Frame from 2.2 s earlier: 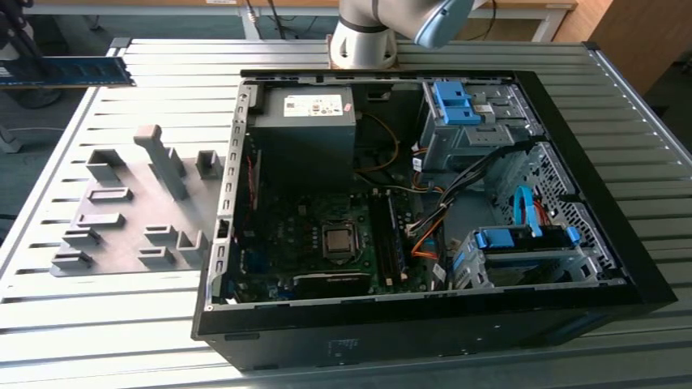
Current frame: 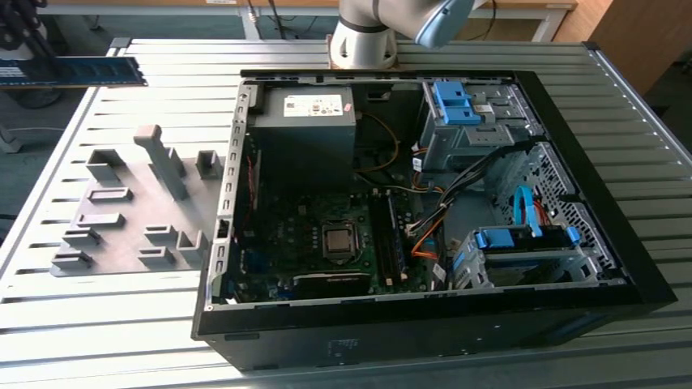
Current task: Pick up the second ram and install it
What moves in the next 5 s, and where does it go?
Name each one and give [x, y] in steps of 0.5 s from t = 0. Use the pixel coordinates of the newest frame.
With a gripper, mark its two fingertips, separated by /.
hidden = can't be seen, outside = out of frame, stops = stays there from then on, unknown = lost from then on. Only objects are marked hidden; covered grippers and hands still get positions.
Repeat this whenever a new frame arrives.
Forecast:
blue RAM stick: [55, 71] [58, 71] [61, 71] [63, 71] [67, 71] [73, 71] [84, 73] [100, 77] [119, 83] [137, 86] [150, 87]
gripper: [61, 89]/[59, 92] [63, 89]/[62, 92] [66, 89]/[64, 92] [69, 89]/[67, 92] [73, 89]/[71, 92] [79, 89]/[78, 92] [86, 89]/[85, 92] [101, 93]/[99, 96] [120, 98]/[118, 102] [138, 102]/[136, 105] [152, 103]/[151, 106]

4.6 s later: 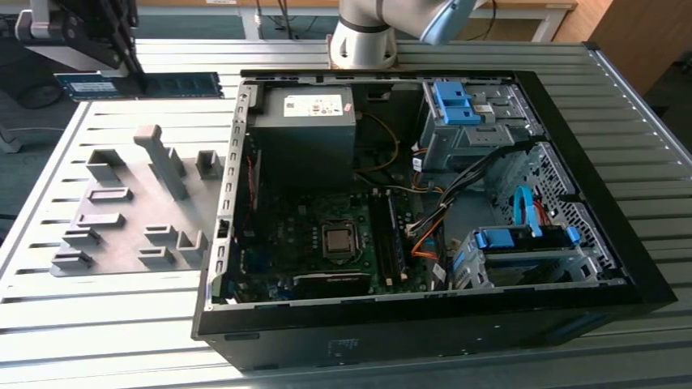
blue RAM stick: [141, 86] [153, 87] [160, 88] [164, 89] [168, 89] [172, 89] [175, 89] [179, 90] [183, 90] [188, 91] [195, 91]
gripper: [141, 102]/[140, 105] [154, 103]/[153, 106] [161, 103]/[160, 107] [164, 104]/[163, 107] [168, 104]/[167, 108] [171, 105]/[170, 108] [176, 105]/[175, 108] [179, 105]/[178, 109] [182, 106]/[181, 109] [186, 106]/[185, 109] [193, 106]/[192, 109]

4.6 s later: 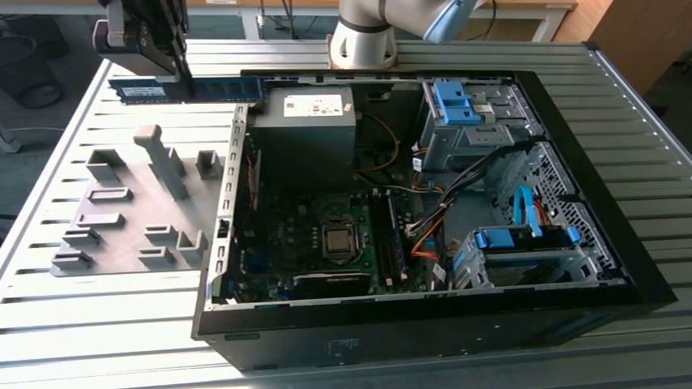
blue RAM stick: [189, 91] [197, 91] [204, 92] [211, 92] [220, 93] [226, 93] [229, 93] [232, 94] [235, 94] [238, 94] [245, 95]
gripper: [187, 106]/[186, 109] [194, 106]/[193, 109] [202, 106]/[201, 110] [209, 107]/[209, 110] [217, 108]/[216, 111] [223, 109]/[222, 112] [224, 109]/[224, 112] [225, 109]/[224, 112] [229, 109]/[228, 112] [235, 109]/[234, 112] [242, 109]/[241, 112]

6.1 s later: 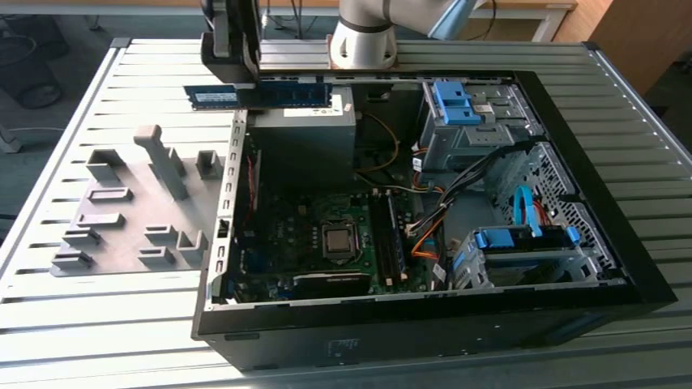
blue RAM stick: [259, 96] [274, 101] [282, 103] [284, 103] [288, 104] [299, 104] [313, 104] [325, 104] [330, 104] [334, 104] [338, 105]
gripper: [254, 111]/[253, 114] [268, 116]/[268, 119] [277, 118]/[277, 121] [278, 118]/[277, 120] [280, 117]/[280, 120] [292, 118]/[292, 121] [306, 118]/[306, 121] [318, 118]/[318, 121] [328, 118]/[328, 121] stops

